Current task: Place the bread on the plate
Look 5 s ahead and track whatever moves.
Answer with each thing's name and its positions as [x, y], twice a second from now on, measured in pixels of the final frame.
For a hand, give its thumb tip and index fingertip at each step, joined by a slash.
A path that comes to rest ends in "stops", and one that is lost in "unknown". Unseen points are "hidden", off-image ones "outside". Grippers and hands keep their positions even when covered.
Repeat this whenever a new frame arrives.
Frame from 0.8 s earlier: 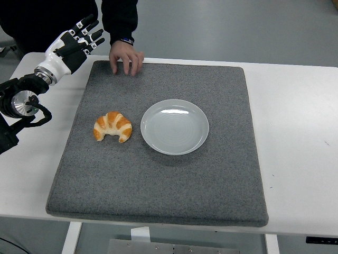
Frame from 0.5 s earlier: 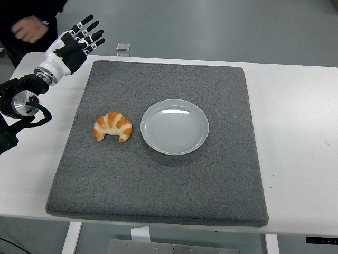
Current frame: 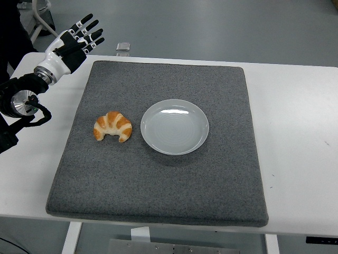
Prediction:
croissant: [112, 126] [112, 126] [112, 126] [112, 126] [112, 126] [112, 126] [112, 126] [113, 125] [114, 125] [112, 112] [75, 63]
black and white robot hand: [86, 44]/[92, 15] [83, 34]/[89, 5] [98, 30]/[101, 0] [117, 58]/[123, 22] [106, 106]/[125, 67] [108, 129]/[127, 92] [117, 138]/[135, 102] [120, 141]/[137, 107] [121, 134]/[132, 119] [120, 120]/[130, 105] [85, 70]/[92, 53]

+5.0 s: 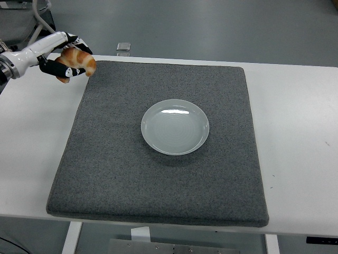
croissant: [75, 63] [60, 4] [132, 4] [189, 52] [183, 107] [166, 118] stops
black and white robot hand: [85, 70]/[92, 53] [73, 12]/[80, 0] [143, 13]/[152, 0] [199, 62]/[210, 44] [191, 117]/[204, 104] [174, 128]/[185, 114] [174, 125]/[185, 112] [174, 128]/[189, 106] [177, 111]/[192, 75] [150, 15]/[145, 0] outside

